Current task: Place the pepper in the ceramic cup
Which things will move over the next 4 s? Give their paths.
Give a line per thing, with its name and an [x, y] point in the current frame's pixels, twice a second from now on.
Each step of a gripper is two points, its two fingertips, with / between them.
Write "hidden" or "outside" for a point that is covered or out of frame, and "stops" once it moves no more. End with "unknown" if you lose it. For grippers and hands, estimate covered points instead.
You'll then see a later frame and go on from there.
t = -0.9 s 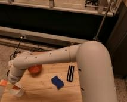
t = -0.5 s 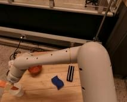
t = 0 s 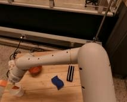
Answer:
robot's right gripper: [7, 88]/[6, 89] [6, 89]/[6, 90] [6, 89]/[6, 90] [7, 88]/[7, 89] [7, 88]/[7, 89] [7, 88]/[7, 89] [7, 89]/[7, 90] [7, 88]/[6, 92] [8, 83]/[7, 96]

